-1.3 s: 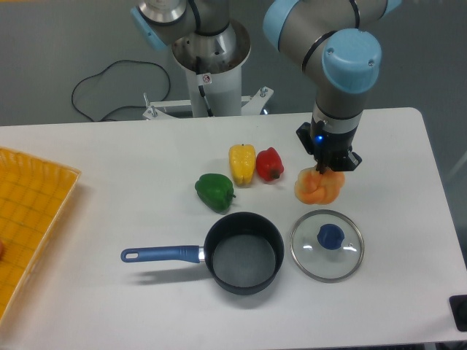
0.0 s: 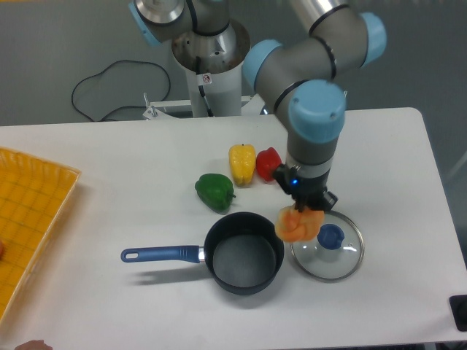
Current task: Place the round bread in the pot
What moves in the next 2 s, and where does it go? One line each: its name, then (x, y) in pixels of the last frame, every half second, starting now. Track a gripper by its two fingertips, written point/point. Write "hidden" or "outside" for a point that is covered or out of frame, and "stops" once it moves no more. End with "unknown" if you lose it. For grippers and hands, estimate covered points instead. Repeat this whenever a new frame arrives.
round bread roll: (299, 224) (275, 235) (253, 241) (236, 243) (250, 264)
gripper: (303, 209)/(299, 207) (278, 220)/(274, 217) (259, 226)/(254, 223) (263, 244)/(240, 228) (268, 246)/(235, 223)

